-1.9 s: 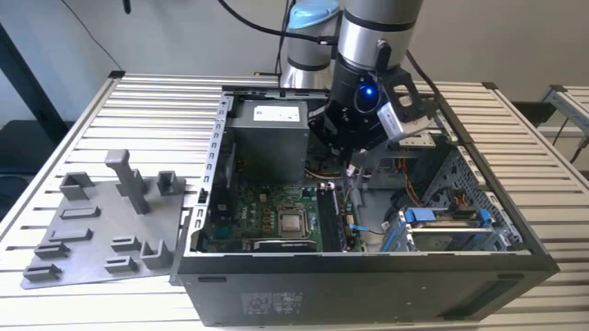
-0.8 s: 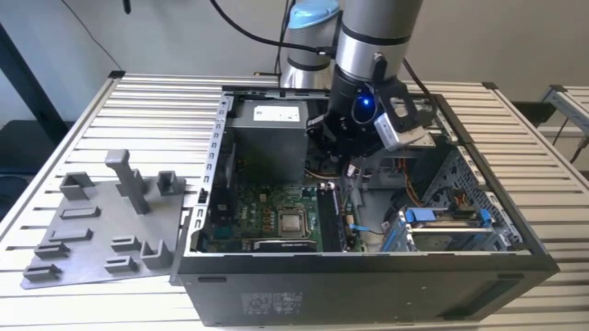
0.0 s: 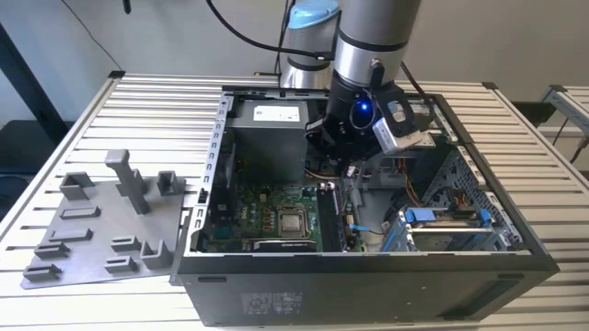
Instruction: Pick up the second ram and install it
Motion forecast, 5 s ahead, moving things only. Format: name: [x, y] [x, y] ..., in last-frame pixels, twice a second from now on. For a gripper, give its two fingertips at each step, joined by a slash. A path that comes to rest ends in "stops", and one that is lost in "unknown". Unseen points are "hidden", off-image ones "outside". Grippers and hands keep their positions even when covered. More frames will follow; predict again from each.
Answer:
RAM stick: [341, 189] [338, 191] [336, 192] [335, 194] [332, 197] [329, 200] [328, 203] [326, 206] [326, 209] [326, 212] [326, 214]
gripper: [342, 173]/[339, 173] [339, 175]/[336, 175] [337, 175]/[334, 175] [335, 176]/[333, 176] [333, 180]/[330, 180] [331, 184]/[328, 184] [329, 187]/[327, 187] [328, 190]/[326, 190] [328, 196]/[325, 196] [328, 199]/[325, 199] [328, 202]/[325, 202]

